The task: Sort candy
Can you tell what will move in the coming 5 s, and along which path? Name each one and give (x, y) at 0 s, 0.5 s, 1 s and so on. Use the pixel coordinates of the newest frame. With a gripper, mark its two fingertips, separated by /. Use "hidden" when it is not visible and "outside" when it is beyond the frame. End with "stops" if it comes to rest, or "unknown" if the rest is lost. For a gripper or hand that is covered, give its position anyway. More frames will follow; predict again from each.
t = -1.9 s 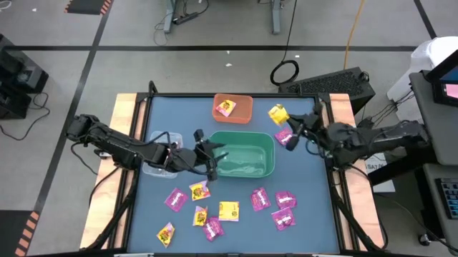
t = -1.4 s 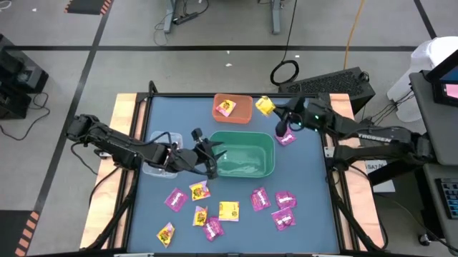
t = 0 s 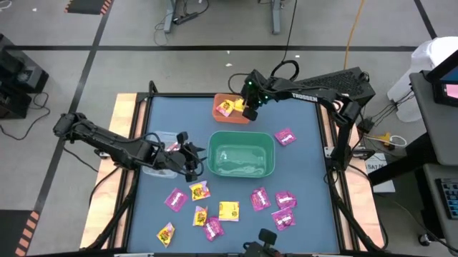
robot's left gripper: (205, 150)/(206, 157) (205, 150)/(207, 158) (204, 158)/(206, 165) (191, 176)/(193, 183) (195, 186)/(197, 192) (195, 185)/(197, 192) (195, 187)/(197, 194) (192, 193)/(193, 200) (195, 194)/(197, 201) (194, 193)/(197, 200) (197, 195)/(197, 196)
robot's right gripper: (246, 104)/(246, 104) (247, 105)/(249, 100) (257, 112)/(260, 105) (261, 156)/(261, 149) (260, 173)/(259, 165) (260, 175)/(259, 167) (260, 176)/(258, 167) (260, 176)/(259, 167) (263, 181)/(261, 173) stops

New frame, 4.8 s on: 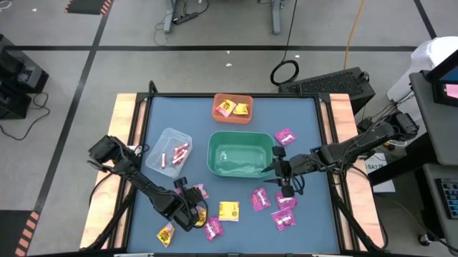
yellow and pink candy packet: (198, 192) (205, 190) (213, 190) (219, 189) (221, 187) (229, 181) (248, 173) (254, 173) stops
robot's left gripper: (196, 196)/(196, 197) (202, 193)/(202, 194) (214, 195)/(214, 195) (216, 191)/(216, 192) (217, 186)/(217, 187) (207, 169)/(208, 182) (173, 169)/(175, 182) (166, 170)/(166, 183) (163, 172)/(164, 180) (165, 174)/(166, 177) (171, 176)/(172, 179)
robot's right gripper: (263, 181)/(261, 173) (254, 189)/(252, 180) (234, 192)/(232, 181) (219, 194)/(217, 186) (219, 187)/(219, 185) (223, 182)/(223, 180) (245, 176)/(244, 174) (253, 177)/(252, 174) (253, 178)/(252, 175) (253, 173)/(252, 170) (253, 173)/(252, 170)

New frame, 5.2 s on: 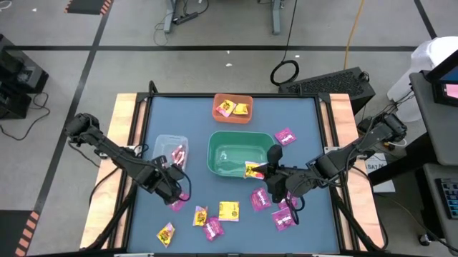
yellow and pink candy packet: (255, 170) (255, 168) (253, 162) (251, 158) (251, 157) (249, 153) (244, 143) (242, 116) (244, 93) (241, 101) (238, 109)
robot's left gripper: (174, 178)/(174, 181) (176, 176)/(178, 180) (177, 173)/(181, 183) (193, 168)/(195, 179) (211, 149)/(215, 160) (217, 146)/(222, 158) (227, 152)/(231, 163) (217, 149)/(222, 159) stops
robot's right gripper: (253, 173)/(252, 170) (252, 172)/(252, 169) (252, 165)/(251, 164) (250, 161)/(249, 161) (250, 161)/(249, 160) (249, 157)/(248, 154) (243, 147)/(244, 144) (240, 116)/(241, 113) (243, 94)/(245, 92) (242, 99)/(244, 97) (238, 107)/(241, 103)

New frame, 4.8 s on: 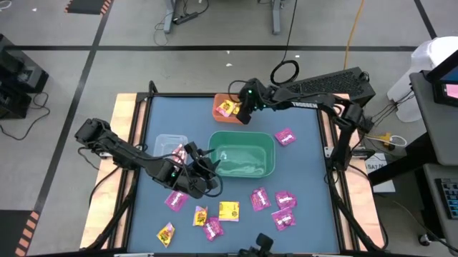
yellow and pink candy packet: (166, 234) (166, 234) (166, 234) hidden hidden hidden (168, 234) (173, 235) (182, 236) (203, 235) (211, 233)
robot's left gripper: (215, 149)/(220, 159) (216, 153)/(220, 164) (214, 188)/(217, 200) (211, 228)/(210, 241) (203, 227)/(203, 240) (174, 234)/(177, 246) (170, 231)/(174, 242) (174, 233)/(174, 233) (185, 242)/(185, 242) (208, 241)/(208, 241) (214, 237)/(214, 238)
robot's right gripper: (239, 105)/(241, 103) (240, 105)/(243, 98) (244, 159)/(243, 149) (249, 226)/(246, 215) (228, 229)/(226, 219) (220, 234)/(218, 225) (220, 235)/(218, 225) (221, 236)/(218, 227) (215, 244)/(212, 234) (215, 247)/(211, 239) (215, 238)/(212, 229)

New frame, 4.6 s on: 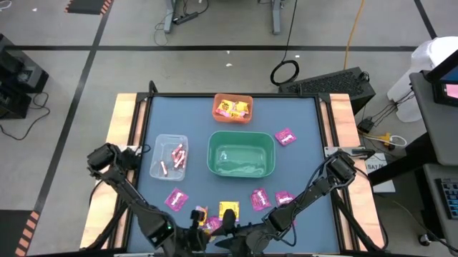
yellow and pink candy packet: (208, 235) (212, 233) (214, 231) (215, 230) (226, 218) (242, 194) (242, 180) (242, 172) (241, 171) (240, 169) (237, 173)
robot's left gripper: (210, 240)/(210, 241) (214, 237)/(214, 237) (216, 234)/(215, 235) (217, 228)/(216, 240) (208, 203)/(210, 215) (204, 168)/(210, 178) (204, 147)/(212, 156) (206, 150)/(213, 160) (206, 150)/(213, 160) (197, 159)/(204, 168) (210, 187)/(213, 198)
robot's right gripper: (215, 244)/(211, 235) (216, 236)/(213, 228) (216, 233)/(215, 230) (215, 232)/(215, 231) (229, 224)/(229, 223) (249, 189)/(248, 188) (247, 176)/(246, 176) (245, 172)/(245, 171) (245, 172)/(245, 171) (244, 171)/(244, 170) (240, 177)/(241, 175)

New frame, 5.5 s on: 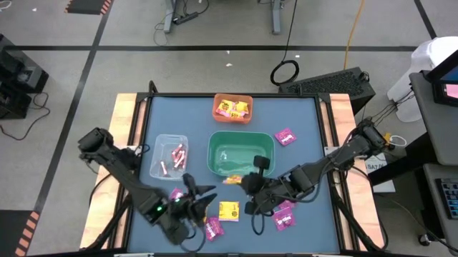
yellow and pink candy packet: (233, 180) (250, 134) (248, 100) (242, 96) (243, 105) (243, 109) stops
robot's left gripper: (216, 186)/(217, 194) (233, 176)/(233, 184) (222, 161)/(223, 168) (220, 161)/(222, 168) (216, 164)/(218, 171) (208, 183)/(209, 190) (201, 208)/(201, 215) (203, 212)/(203, 219) (206, 204)/(207, 210) stops
robot's right gripper: (237, 182)/(238, 180) (256, 140)/(257, 139) (250, 100)/(250, 99) (246, 92)/(246, 91) (247, 102)/(248, 100) (248, 105)/(252, 98) (246, 135)/(247, 125) (254, 193)/(252, 182) (247, 224)/(242, 212) (235, 224)/(231, 211) (235, 218)/(234, 212)

